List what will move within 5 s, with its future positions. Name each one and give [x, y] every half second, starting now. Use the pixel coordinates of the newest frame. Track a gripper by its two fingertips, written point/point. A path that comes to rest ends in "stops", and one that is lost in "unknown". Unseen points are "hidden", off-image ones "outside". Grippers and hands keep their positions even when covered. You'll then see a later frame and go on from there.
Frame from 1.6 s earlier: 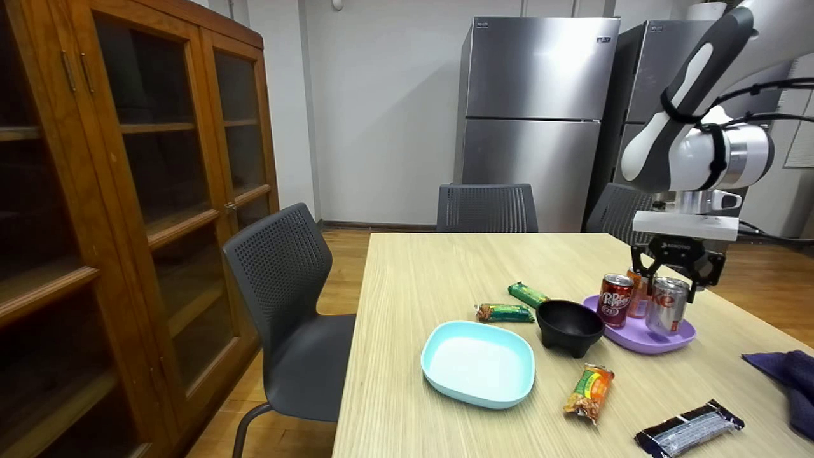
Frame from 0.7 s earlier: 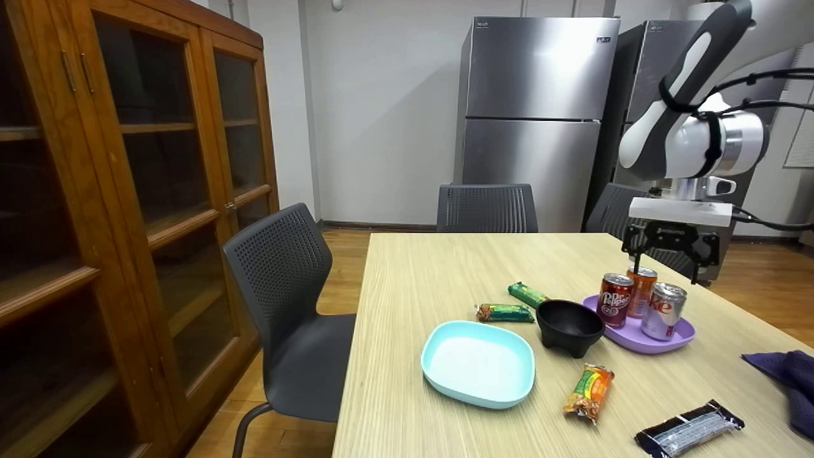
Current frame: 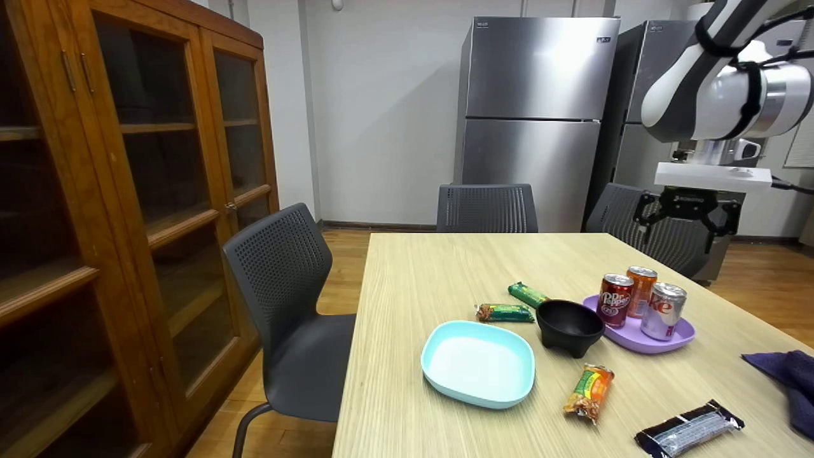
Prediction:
gripper: [703, 252]/[648, 245] [724, 254]/[666, 249] [741, 255]/[682, 251] [734, 258]/[677, 253] [696, 268]/[646, 264] [663, 288]/[618, 285] [652, 315]/[604, 312] [644, 341]/[592, 336] [625, 362]/[573, 358] [622, 385]/[568, 380] [623, 390]/[568, 384]

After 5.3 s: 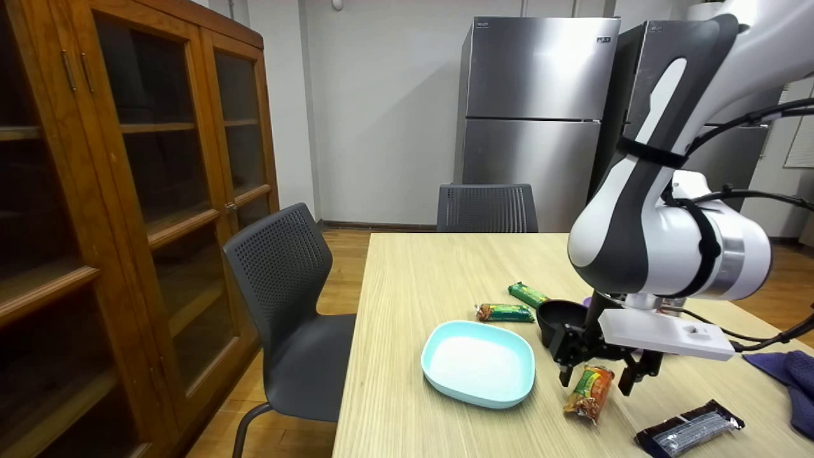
orange snack bar: [589, 393] [591, 395] [589, 389] [581, 372] [558, 362] [527, 357] [499, 352] [474, 349] [463, 354] [459, 360] [459, 360]
gripper: [620, 390]/[566, 384] [602, 395]/[575, 392] [599, 391]/[575, 389] [589, 369]/[565, 367] [567, 357]/[544, 356] [530, 356]/[507, 357] [501, 348]/[479, 350] [481, 346]/[460, 348] [467, 350]/[446, 351] [473, 345]/[434, 346] [478, 335]/[434, 337]

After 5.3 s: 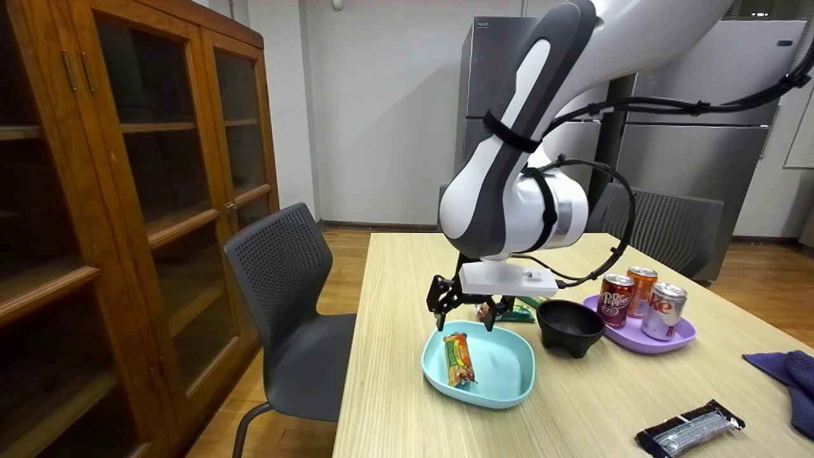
gripper: [485, 327]/[441, 329] [495, 308]/[455, 315] [502, 302]/[466, 311] [501, 304]/[465, 314] [495, 311]/[462, 325] [506, 303]/[474, 319] [509, 289]/[481, 305] [507, 286]/[484, 303] [509, 290]/[491, 308] [510, 297]/[496, 316] [508, 300]/[496, 319]

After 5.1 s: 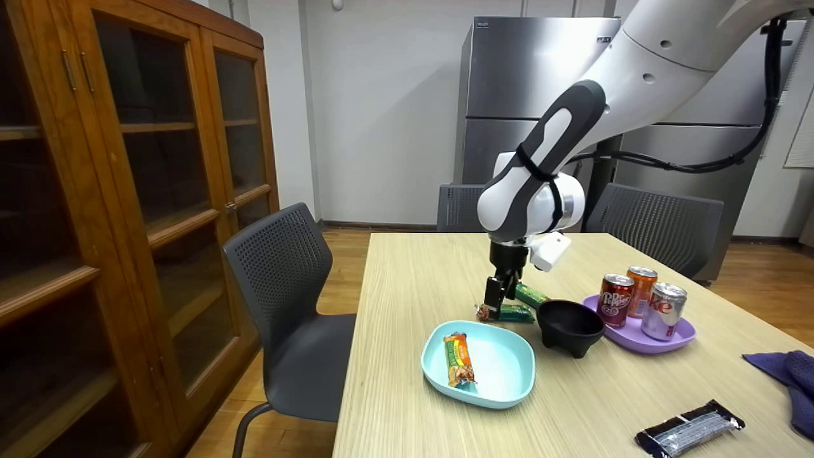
dark green snack bar: [505, 313] [505, 313] [504, 311] [497, 304] [486, 290] [482, 297] [489, 316] [496, 335] [499, 349] [496, 356] [493, 360]
gripper: [508, 300]/[496, 319] [507, 302]/[495, 321] [503, 312]/[498, 320] [496, 304]/[491, 312] [485, 291]/[478, 298] [481, 297]/[471, 304] [491, 315]/[479, 322] [500, 337]/[487, 344] [498, 349]/[485, 356] [500, 352]/[480, 362] [502, 323]/[468, 338]

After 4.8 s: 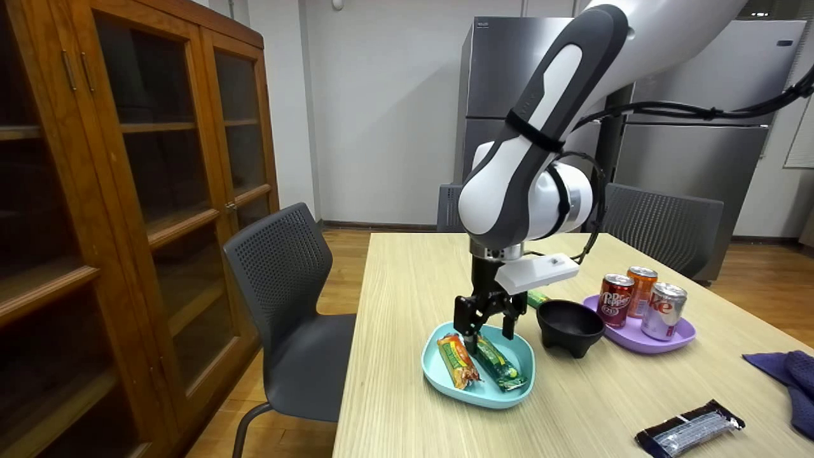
gripper: [504, 338]/[473, 353] [503, 301]/[469, 315] [517, 276]/[486, 289] [534, 264]/[507, 276] [531, 265]/[504, 278] [539, 273]/[512, 285] [546, 276]/[520, 287] [537, 280]/[511, 291] [533, 282]/[508, 293] stops

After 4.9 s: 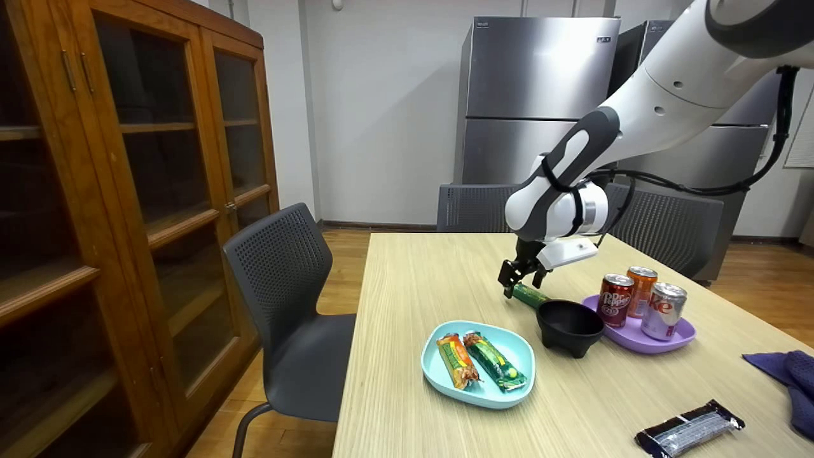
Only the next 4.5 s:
light green snack bar: [533, 299] [533, 297] [525, 285] [503, 266] [479, 268] [468, 287] [472, 316] [476, 335] [479, 344] [479, 350]
gripper: [534, 287]/[509, 298] [528, 292]/[515, 298] [522, 277]/[510, 282] [497, 260]/[485, 265] [471, 261]/[458, 267] [462, 280]/[447, 286] [464, 312]/[446, 319] [472, 326]/[454, 333] [477, 331]/[456, 339] [492, 311]/[452, 326]

